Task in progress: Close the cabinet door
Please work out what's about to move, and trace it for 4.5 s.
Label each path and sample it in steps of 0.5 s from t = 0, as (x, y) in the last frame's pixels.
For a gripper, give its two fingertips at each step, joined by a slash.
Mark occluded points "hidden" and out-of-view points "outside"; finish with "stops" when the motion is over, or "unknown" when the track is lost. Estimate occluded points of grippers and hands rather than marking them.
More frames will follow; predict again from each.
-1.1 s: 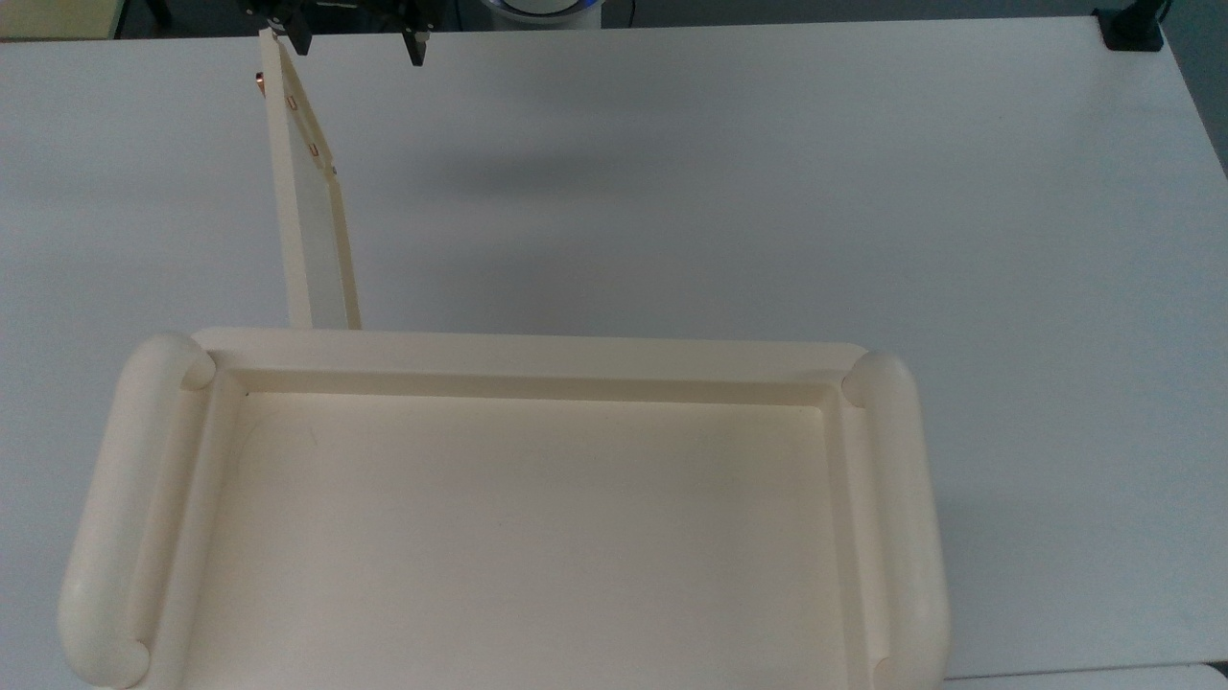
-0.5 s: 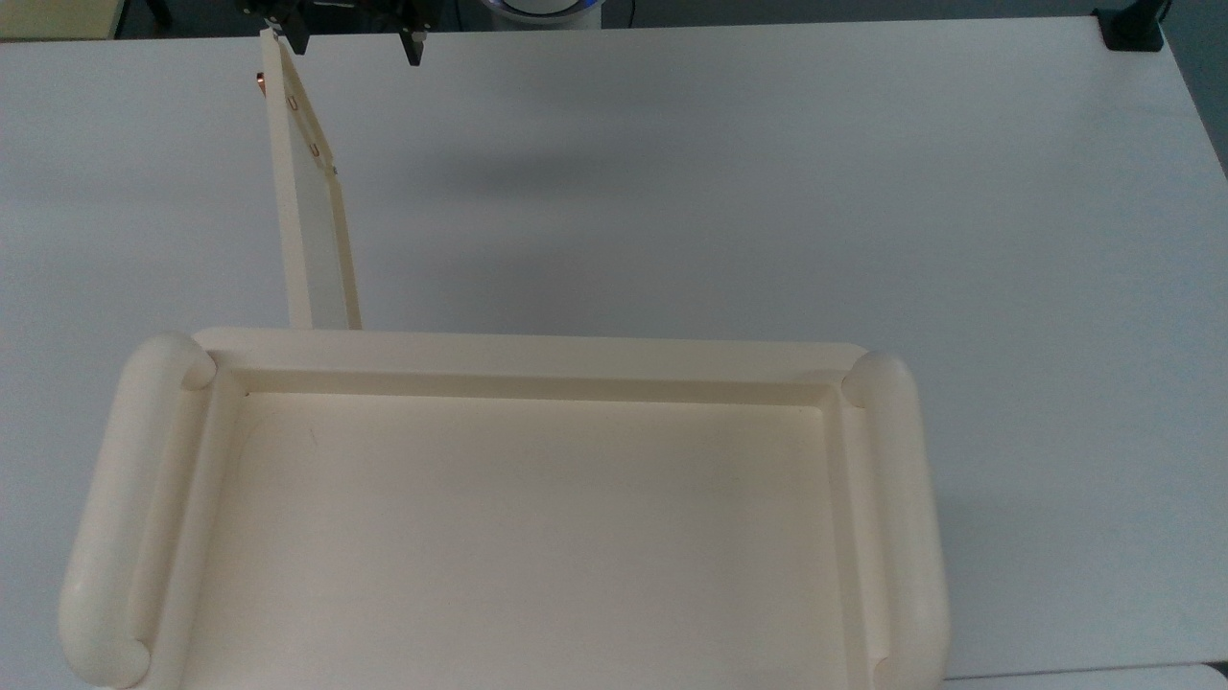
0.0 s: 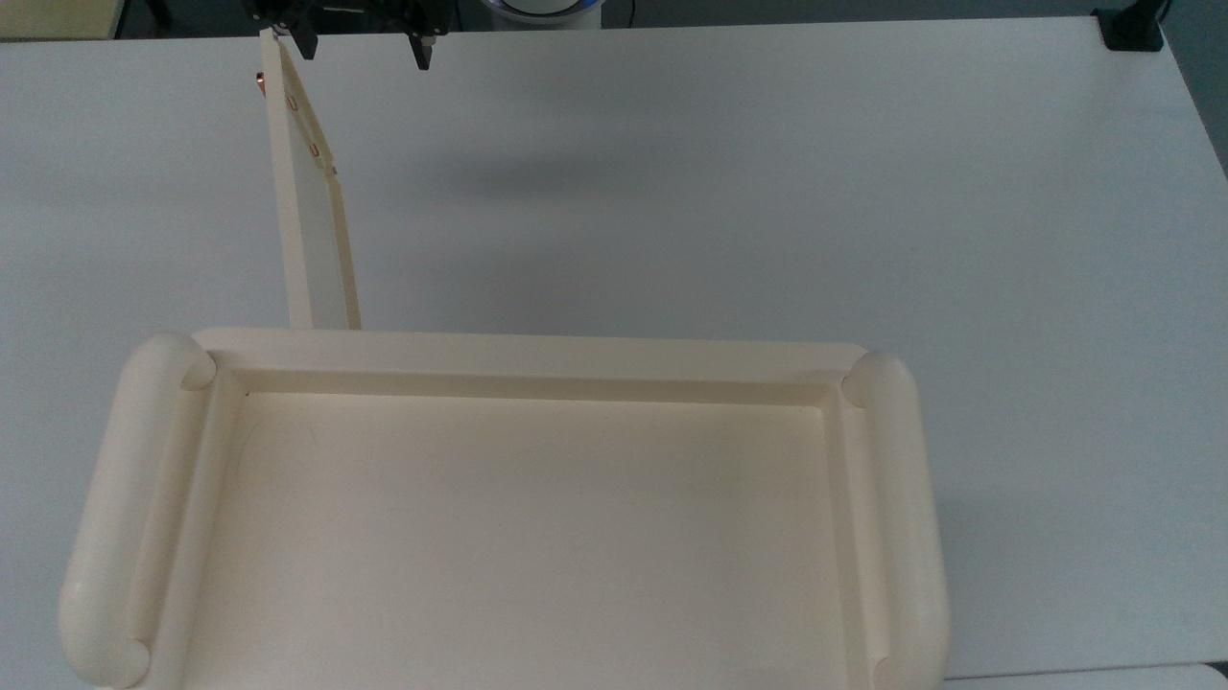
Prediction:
cream cabinet door: (319, 234) (319, 234) (319, 234) (327, 233) (386, 247) (475, 275) (549, 372) hidden hidden hidden
gripper: (319, 60)/(424, 69) (350, 65)/(406, 65) (275, 88)/(276, 88) (190, 165)/(191, 165) (317, 222)/(320, 220) (504, 255)/(509, 253) (651, 352)/(657, 351) (662, 382)/(669, 381) (647, 387)/(658, 386) (535, 242)/(559, 239)

